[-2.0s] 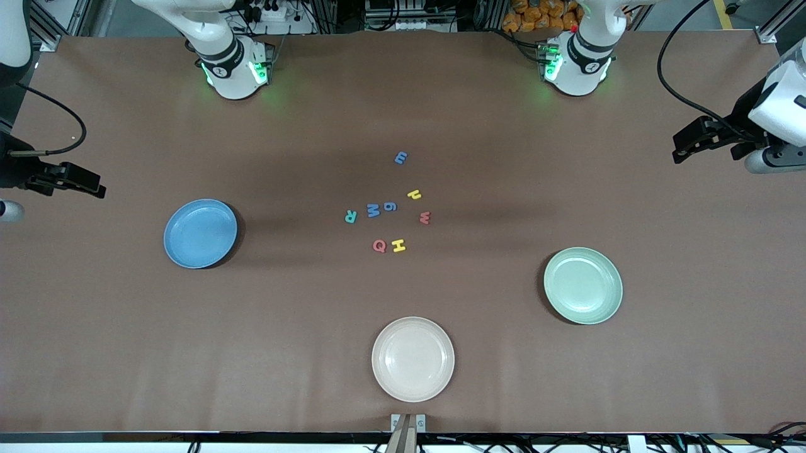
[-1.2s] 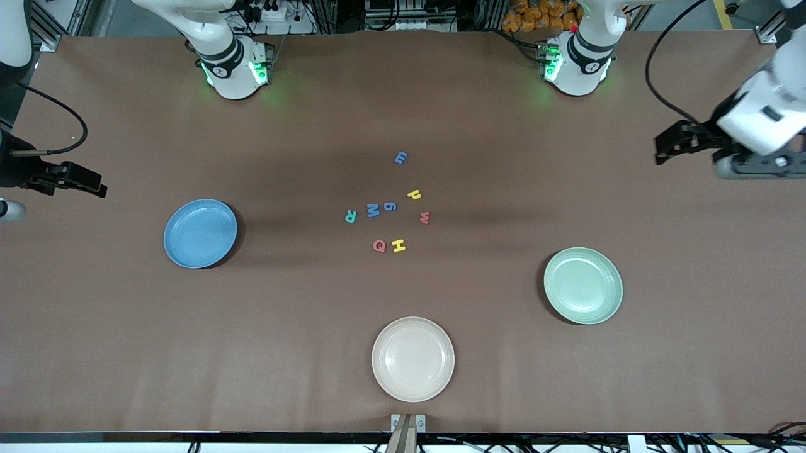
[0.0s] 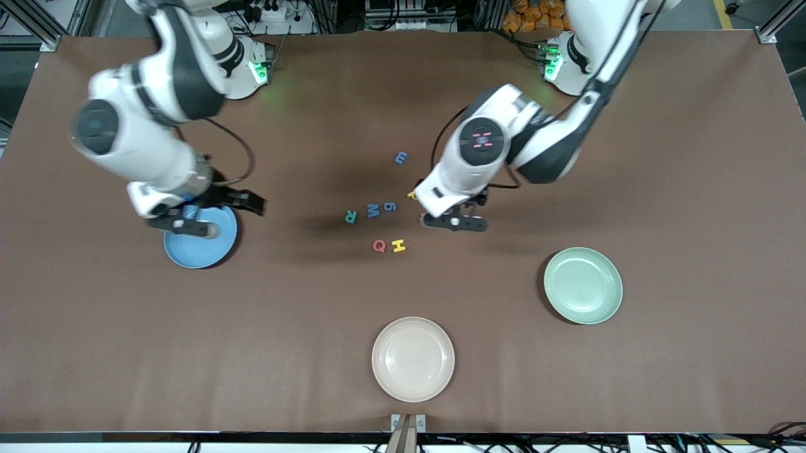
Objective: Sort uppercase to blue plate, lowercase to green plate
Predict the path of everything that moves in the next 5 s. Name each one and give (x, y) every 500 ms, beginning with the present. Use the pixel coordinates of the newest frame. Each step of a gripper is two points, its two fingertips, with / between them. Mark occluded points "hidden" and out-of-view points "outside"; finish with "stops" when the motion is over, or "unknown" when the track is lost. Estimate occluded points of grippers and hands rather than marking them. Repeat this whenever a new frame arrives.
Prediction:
robot's left gripper: (425, 201)/(463, 204) (409, 212)/(443, 214) (408, 215)/(436, 217) (411, 218)/(435, 218) (413, 219)/(434, 219) (419, 221)/(428, 221) (436, 243)/(445, 242) (518, 279)/(528, 280) (579, 288)/(589, 290) (574, 282)/(599, 287) (535, 277)/(570, 286)
robot's right gripper: (227, 206)/(263, 212) (285, 215)/(317, 221) (312, 223)/(341, 229) (333, 218)/(359, 225) (335, 216)/(354, 222) (339, 216)/(357, 222) (342, 217)/(358, 221) (343, 217)/(357, 220) (345, 217)/(354, 219) (330, 223)/(340, 224) (260, 238)/(270, 238)

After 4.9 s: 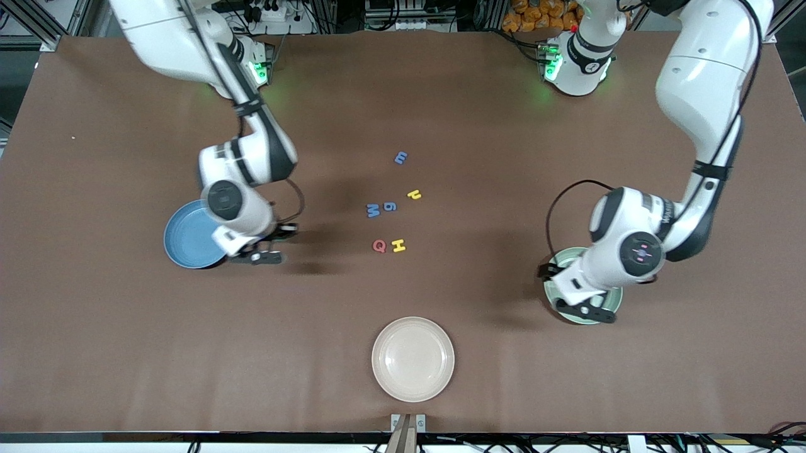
yellow letter t: (414, 194) (414, 194) hidden (414, 194) (414, 194) (416, 196) (421, 202) (425, 208) hidden hidden hidden
robot's left gripper: (546, 280)/(581, 288) (464, 248)/(499, 259) (415, 206)/(443, 224) (405, 184)/(425, 206) (410, 178)/(426, 202) (407, 180)/(423, 203) (411, 188)/(423, 205) (420, 201)/(425, 208) (455, 229)/(461, 235) (546, 258)/(555, 264) (586, 266)/(595, 272)
robot's right gripper: (274, 235)/(284, 236) (216, 238)/(226, 237) (211, 236)/(232, 234) (241, 237)/(263, 237) (272, 245)/(294, 246) (310, 234)/(329, 237) (340, 230)/(360, 234) (352, 239)/(374, 243) (353, 242)/(374, 245) (363, 243)/(385, 244) (367, 243)/(388, 243)

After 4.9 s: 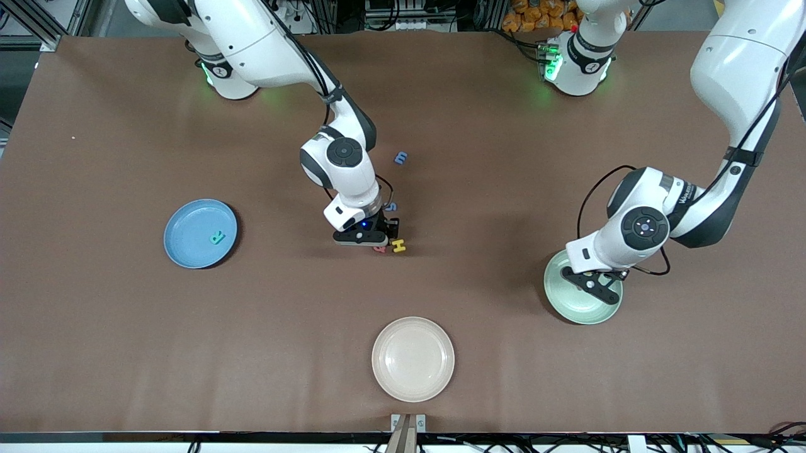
robot's left gripper: (584, 266)/(593, 271) (580, 266)/(607, 281) (556, 263)/(590, 281) (508, 249)/(541, 266) (483, 234)/(513, 254) (480, 230)/(509, 251) stops
robot's right gripper: (367, 243)/(388, 243) (369, 243)/(389, 243) (370, 243)/(388, 244) (370, 244)/(387, 244) (369, 246)/(386, 247) (370, 248)/(387, 248) (372, 250)/(387, 250) (372, 250)/(387, 250) (373, 250)/(385, 250) (366, 255)/(378, 255) (346, 266)/(359, 266)

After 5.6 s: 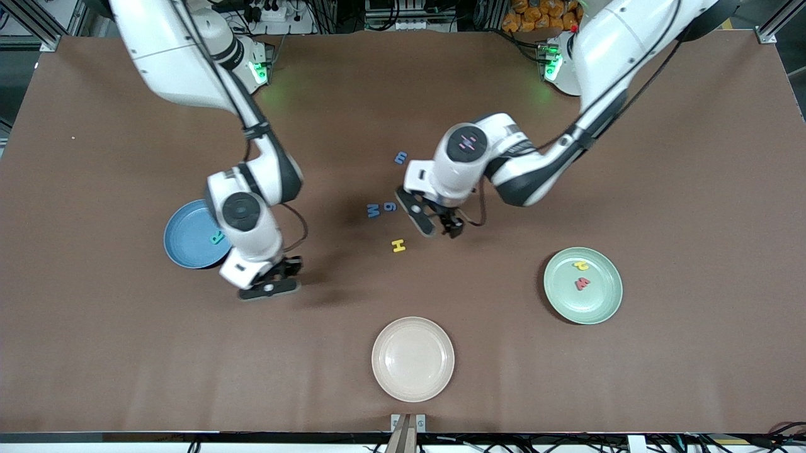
robot's left gripper: (423, 204)/(443, 232) (392, 189)/(401, 217) (391, 188)/(397, 215) (388, 190)/(391, 215) (387, 192)/(389, 215) (387, 202)/(388, 213) (398, 212)/(400, 220) (461, 234)/(466, 242) (543, 261)/(550, 269) (595, 265)/(603, 271) (590, 263)/(601, 271)
robot's right gripper: (270, 283)/(284, 280) (194, 271)/(208, 268) (191, 223)/(204, 220) (200, 215)/(218, 212) (193, 221)/(225, 217) (196, 218)/(228, 215) (232, 219)/(264, 221) (290, 221)/(321, 221) (341, 217)/(370, 215) (358, 215)/(386, 212) (363, 216)/(384, 213)

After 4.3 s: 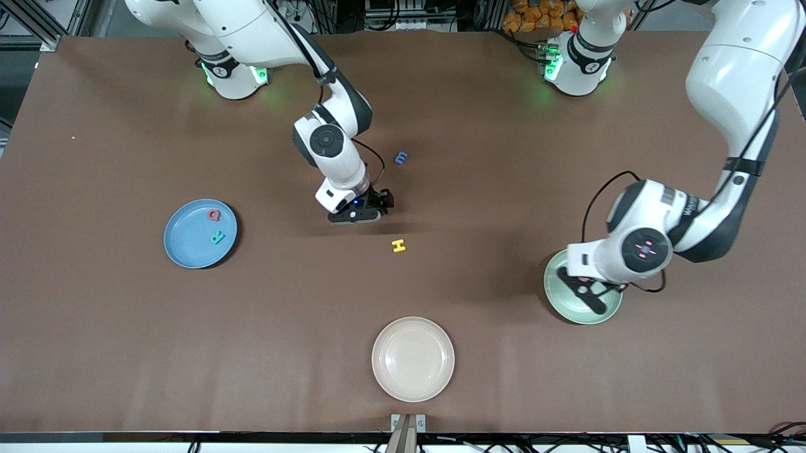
robot's left gripper: (586, 268)/(594, 275) (593, 263)/(601, 270) (585, 261)/(606, 276) (542, 240)/(574, 261) (487, 210)/(520, 228) (454, 178)/(486, 193) (422, 159)/(454, 170) (395, 144)/(426, 153) (390, 144)/(420, 150) (386, 143)/(416, 148) (388, 149)/(416, 156)
robot's right gripper: (356, 214)/(385, 212) (361, 216)/(384, 212) (365, 216)/(382, 213) (368, 216)/(381, 214) (361, 217)/(374, 215) (331, 230)/(343, 227) (278, 243)/(290, 239) (194, 245)/(205, 239) (187, 220)/(199, 215) (175, 221)/(200, 210) (173, 231)/(203, 223)

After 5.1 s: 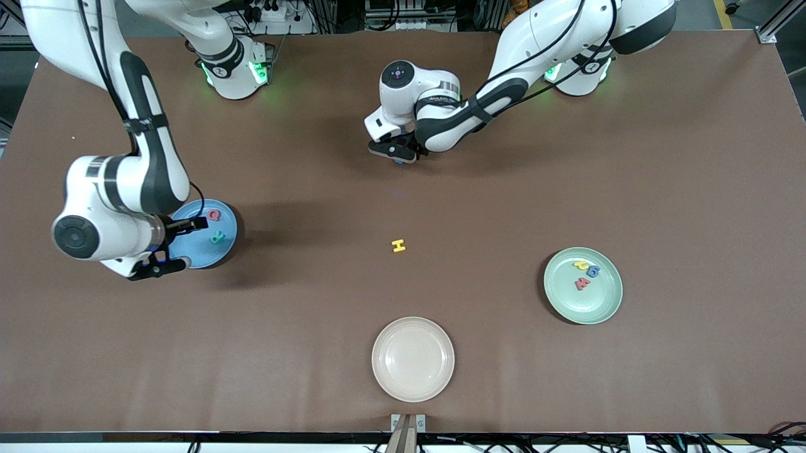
blue letter m: (401, 159) (401, 159) (401, 163) (405, 173) (426, 196) (443, 211) hidden hidden hidden hidden (589, 279)
robot's left gripper: (388, 149)/(416, 156) (392, 151)/(413, 158) (397, 156)/(407, 159) (401, 169)/(411, 172) (408, 187)/(419, 189) (473, 226)/(485, 229) (544, 249)/(556, 255) (575, 258)/(588, 263) (571, 264)/(599, 276) (580, 260)/(622, 270) (602, 225)/(651, 228)
robot's right gripper: (168, 233)/(201, 225) (141, 238)/(180, 232) (166, 240)/(206, 239) (243, 261)/(280, 262) (308, 258)/(340, 263) (344, 255)/(376, 256) (379, 248)/(411, 241) (389, 247)/(417, 239) (389, 254)/(412, 248) stops

